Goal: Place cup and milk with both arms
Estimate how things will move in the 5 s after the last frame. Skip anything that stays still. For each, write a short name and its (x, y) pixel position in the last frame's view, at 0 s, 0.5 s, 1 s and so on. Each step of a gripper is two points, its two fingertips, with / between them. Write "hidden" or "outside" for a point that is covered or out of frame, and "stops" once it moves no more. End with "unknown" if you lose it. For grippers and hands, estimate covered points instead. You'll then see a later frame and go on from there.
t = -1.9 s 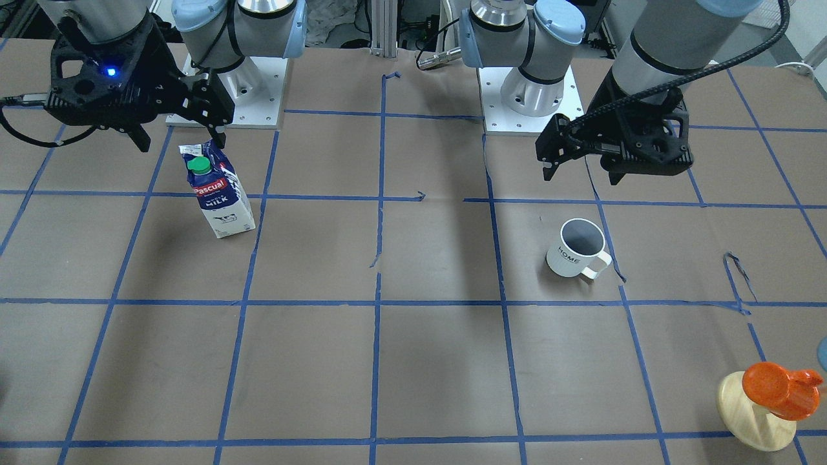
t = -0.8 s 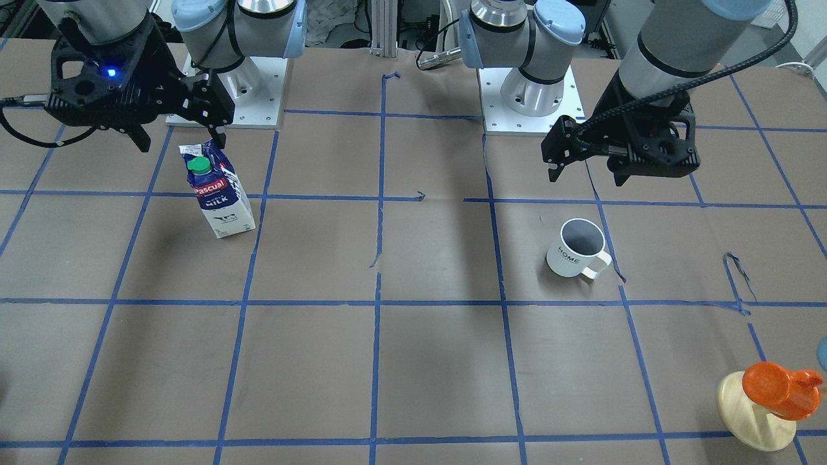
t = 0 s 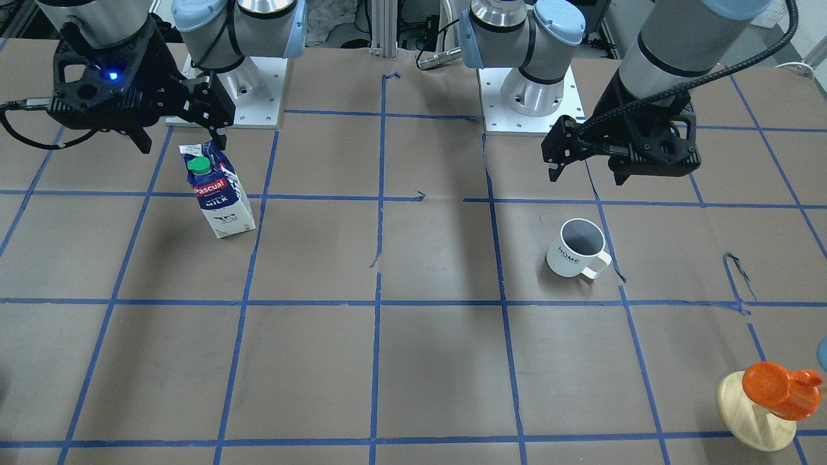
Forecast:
white mug: (578, 249) (578, 249) (578, 249) (578, 249) (578, 249) (578, 249) (578, 252) (578, 269) (566, 285) (515, 302) (464, 310)
robot's left gripper: (613, 181)/(553, 178) (614, 183)/(554, 180) (653, 201)/(600, 206) (641, 217)/(600, 229) (628, 224)/(592, 241) (618, 231)/(583, 248) (604, 237)/(580, 251) (592, 251)/(591, 252) (586, 274)/(584, 275) (533, 289)/(531, 290) (463, 306)/(461, 307)

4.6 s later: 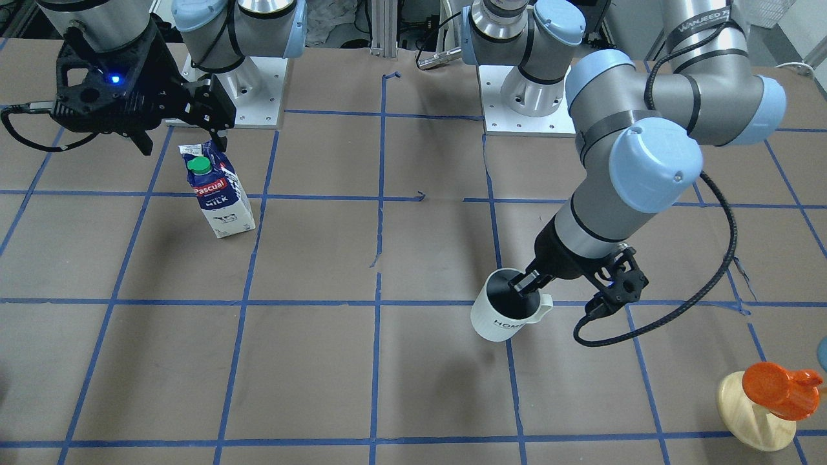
white mug: (507, 305) (456, 311) (405, 316) (380, 316) stops
blue and white milk carton: (218, 191) (218, 191) (218, 191) (218, 191) (218, 191) (218, 192) (217, 194) (219, 215) (223, 247) (256, 271) (290, 293)
robot's left gripper: (523, 291)/(521, 293) (451, 307)/(449, 309) (407, 309)/(404, 311) (397, 303)/(395, 304) (405, 293)/(390, 302) (452, 287)/(405, 307) (542, 274)/(486, 293) (616, 263)/(561, 281) (634, 247)/(577, 260) (650, 244)/(593, 257) (659, 243)/(601, 252)
robot's right gripper: (220, 147)/(152, 149) (220, 148)/(152, 150) (218, 150)/(150, 151) (220, 166)/(158, 167) (230, 168)/(175, 175) (227, 164)/(177, 171) (221, 164)/(189, 170) (213, 170)/(192, 174) (224, 212)/(203, 212) (277, 272)/(255, 269) (312, 287)/(289, 284)

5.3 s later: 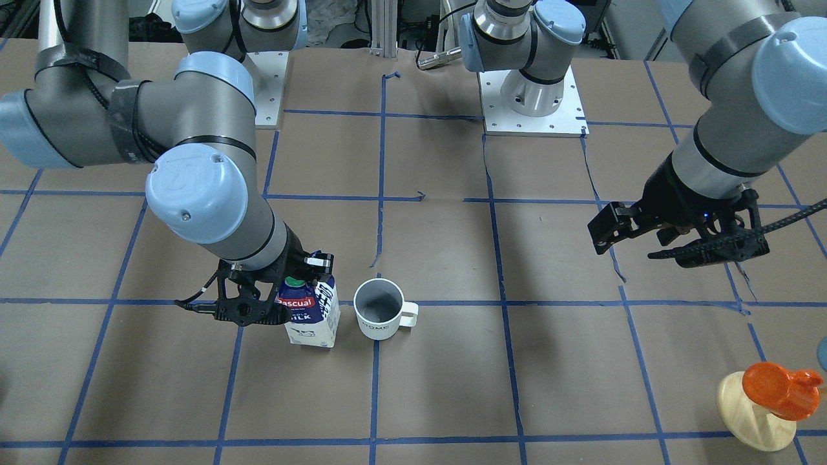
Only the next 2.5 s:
robot's left gripper: (657, 240)/(599, 248) (652, 227)/(594, 235) (650, 216)/(590, 223) (642, 195)/(582, 201) (620, 186)/(559, 189) (617, 179)/(555, 181)
robot's right gripper: (312, 277)/(289, 276) (316, 277)/(270, 276) (266, 236)/(201, 234) (230, 166)/(163, 169) (231, 157)/(165, 161) (231, 156)/(164, 160)

